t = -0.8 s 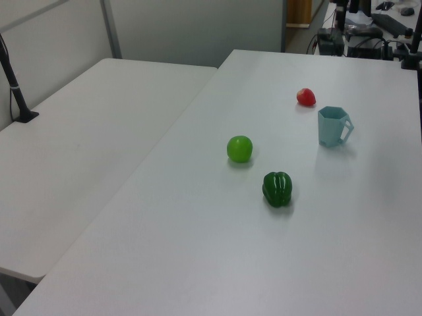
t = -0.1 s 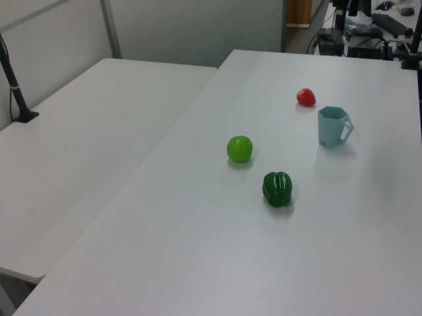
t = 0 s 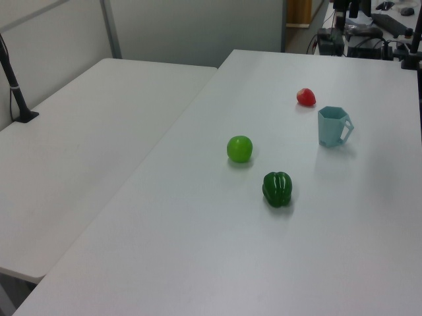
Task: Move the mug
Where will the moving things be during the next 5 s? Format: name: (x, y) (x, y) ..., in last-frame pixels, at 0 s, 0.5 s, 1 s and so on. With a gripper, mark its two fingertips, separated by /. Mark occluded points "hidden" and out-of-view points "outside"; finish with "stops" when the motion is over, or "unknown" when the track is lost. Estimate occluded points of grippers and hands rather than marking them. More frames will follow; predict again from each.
gripper: (353, 18)/(340, 26) (356, 20)/(343, 28) (366, 19)/(354, 27) (360, 36)/(347, 44) (358, 73)/(345, 85) (358, 99)/(342, 112) (360, 106)/(344, 118) (356, 116)/(340, 127) (355, 120)/(340, 131) (352, 124)/(339, 134) (352, 127)/(340, 136)

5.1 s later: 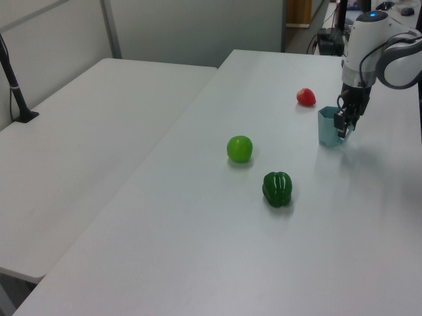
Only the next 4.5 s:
light teal mug: (334, 126) (331, 125) (327, 120) (307, 89) (284, 78) (270, 98) (267, 107) (266, 109) stops
gripper: (351, 129)/(341, 136) (348, 131)/(343, 135) (344, 127)/(339, 131) (325, 98)/(319, 101) (296, 87)/(290, 89) (283, 105)/(277, 107) (280, 115)/(274, 117) (281, 114)/(271, 119) (287, 98)/(266, 107) (330, 57)/(312, 68)

